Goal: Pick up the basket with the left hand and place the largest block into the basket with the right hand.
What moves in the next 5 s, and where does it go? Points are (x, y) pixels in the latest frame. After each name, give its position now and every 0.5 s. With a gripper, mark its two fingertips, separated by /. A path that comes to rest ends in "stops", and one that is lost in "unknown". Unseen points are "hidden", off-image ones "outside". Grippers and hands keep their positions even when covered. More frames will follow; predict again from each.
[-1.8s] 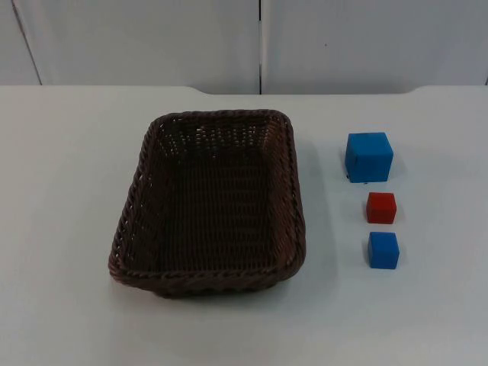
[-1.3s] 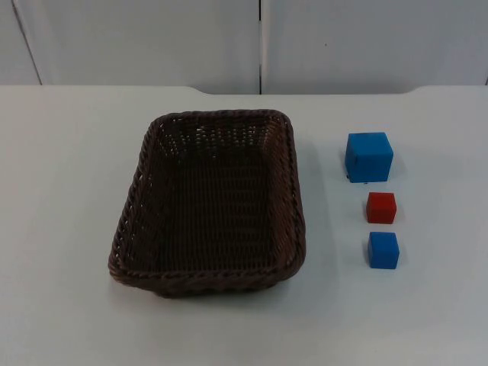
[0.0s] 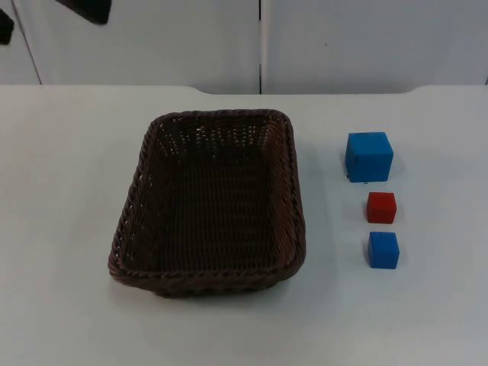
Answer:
dark brown wicker basket: (210, 204) (210, 204) (210, 204) (210, 206) (209, 209) (209, 212) (203, 224) (197, 235) (191, 247) (190, 249) (200, 238)
robot's left gripper: (19, 35)/(96, 19) (84, 154)/(150, 144) (111, 187)/(171, 178) (133, 196)/(187, 188) (153, 203)/(173, 200) (162, 202)/(170, 200) (159, 151)/(168, 149) (142, 169)/(151, 166) (134, 231)/(144, 228) (134, 236)/(144, 233) (139, 227)/(148, 223)

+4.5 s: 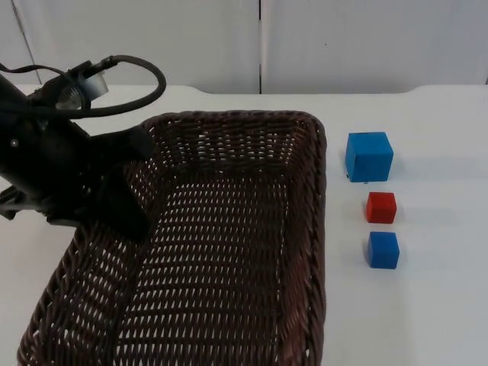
dark brown wicker basket: (190, 249) (200, 238) (197, 235) (193, 236) (192, 237) stops
robot's left gripper: (134, 236)/(144, 233) (139, 227)/(148, 223) (136, 224)/(145, 220) (132, 224)/(141, 220) stops
robot's right gripper: outside outside outside outside outside outside outside (389, 36)/(458, 37) (355, 89)/(420, 91) (350, 112)/(413, 115) (341, 143)/(399, 145)

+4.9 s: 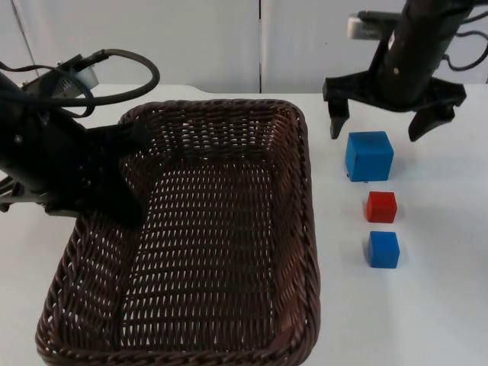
large blue cube: (369, 157) (369, 157) (370, 156) (381, 110) (413, 30) (411, 10) (346, 28) (280, 46) (247, 74) (235, 108) (233, 148)
robot's right gripper: (341, 135)/(401, 137) (338, 159)/(394, 161) (347, 156)/(380, 158) (351, 108)/(383, 112) outside/(434, 2) outside/(448, 1) (341, 16)/(381, 13) (238, 51)/(279, 39) (205, 64)/(247, 49) (198, 109)/(237, 93) (197, 159)/(234, 142)

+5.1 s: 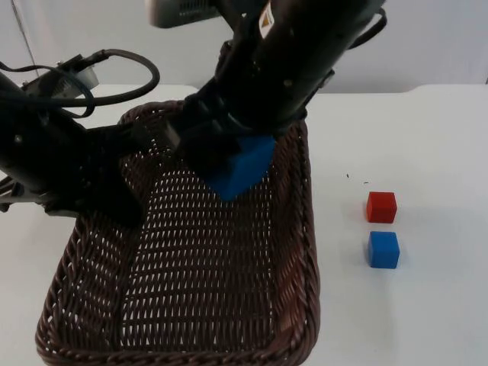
dark brown wicker basket: (189, 236) (189, 236) (189, 236) (189, 237) (192, 235) (195, 233) (201, 236) stops
large blue cube: (233, 156) (236, 199) (236, 200) (237, 200) (238, 199) (240, 198) (242, 206) (241, 211) stops
robot's left gripper: (128, 223)/(138, 219) (128, 223)/(138, 219) (128, 223)/(137, 219) (128, 223)/(137, 219) (128, 223)/(137, 219) (129, 210)/(138, 207) (146, 222)/(155, 219) (151, 229)/(159, 227) (150, 228)/(158, 225) (136, 232)/(178, 219) (131, 166)/(179, 150)
robot's right gripper: (197, 161)/(234, 145) (202, 203)/(236, 185) (196, 206)/(240, 183) (197, 118)/(254, 95) (219, 37)/(282, 17) (224, 40)/(286, 20) (227, 48)/(289, 27) (229, 50)/(290, 27) (229, 50)/(289, 27) (229, 50)/(289, 27) (228, 14)/outside

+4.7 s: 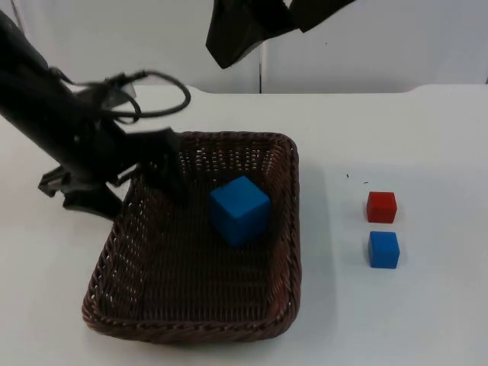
robot's left gripper: (134, 217)/(181, 202) (119, 129)/(169, 114) (42, 62)/(105, 50) outside outside outside outside outside outside outside outside
robot's right gripper: (229, 50)/(289, 27) outside outside outside outside outside outside outside outside outside outside

